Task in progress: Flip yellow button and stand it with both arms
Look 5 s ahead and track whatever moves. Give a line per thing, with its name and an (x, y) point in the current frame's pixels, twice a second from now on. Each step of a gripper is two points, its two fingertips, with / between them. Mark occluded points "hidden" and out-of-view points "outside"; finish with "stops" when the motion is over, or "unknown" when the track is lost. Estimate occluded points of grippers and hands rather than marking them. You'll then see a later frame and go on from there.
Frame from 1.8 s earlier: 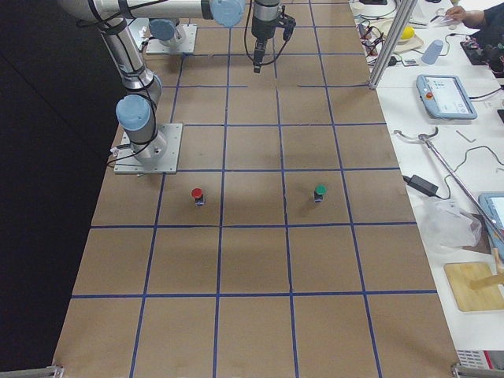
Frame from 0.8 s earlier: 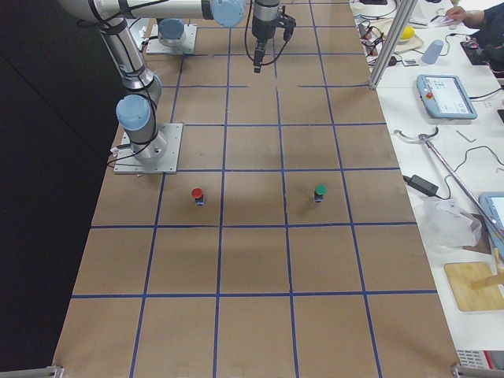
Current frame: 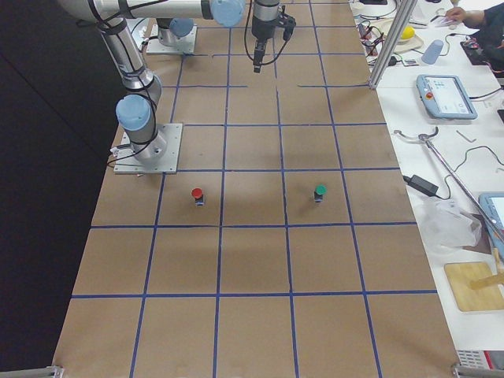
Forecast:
robot's left gripper: outside (261, 2)/(247, 4) (261, 6)/(246, 6) (260, 8)/(247, 8) (257, 9)/(251, 10) (255, 8)/(250, 9) (251, 7)/(246, 7) (253, 5)/(249, 3) outside outside outside
robot's right gripper: (261, 57)/(257, 72) (261, 57)/(257, 72) (261, 57)/(257, 72) (260, 57)/(257, 72) (261, 57)/(258, 72) (262, 57)/(258, 72) (262, 57)/(259, 73) (266, 56)/(261, 72) (280, 35)/(265, 52) (286, 15)/(267, 30) (287, 1)/(266, 13)

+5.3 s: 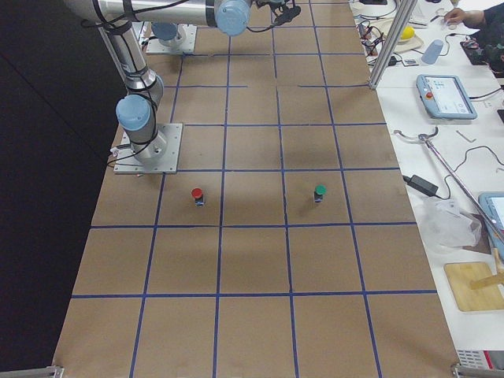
robot's left gripper: outside outside outside outside outside outside outside outside (261, 5)/(261, 2) (264, 1)/(262, 7) outside/(266, 3)
robot's right gripper: outside/(265, 4) outside/(259, 2) outside outside outside outside outside/(267, 2) (283, 28)/(274, 35) (276, 75)/(271, 84) (273, 125)/(272, 135) (269, 155)/(271, 163)

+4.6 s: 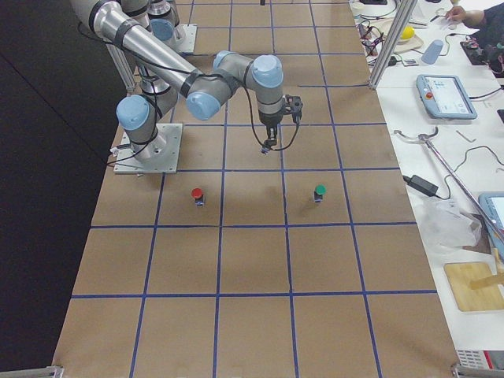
yellow push button: (268, 146) (267, 160) (267, 174) (266, 186) (263, 189) (261, 192) stops
robot's left gripper: (264, 0)/(262, 8) outside/(267, 1) stops
robot's right gripper: (273, 136)/(273, 145) (268, 159)/(271, 167) (265, 171)/(269, 180) (264, 175)/(269, 184) (262, 181)/(267, 189) (260, 183)/(265, 192) (257, 177)/(263, 197) (261, 158)/(263, 180) (265, 110)/(261, 131) (258, 73)/(254, 90) (253, 58)/(252, 75)

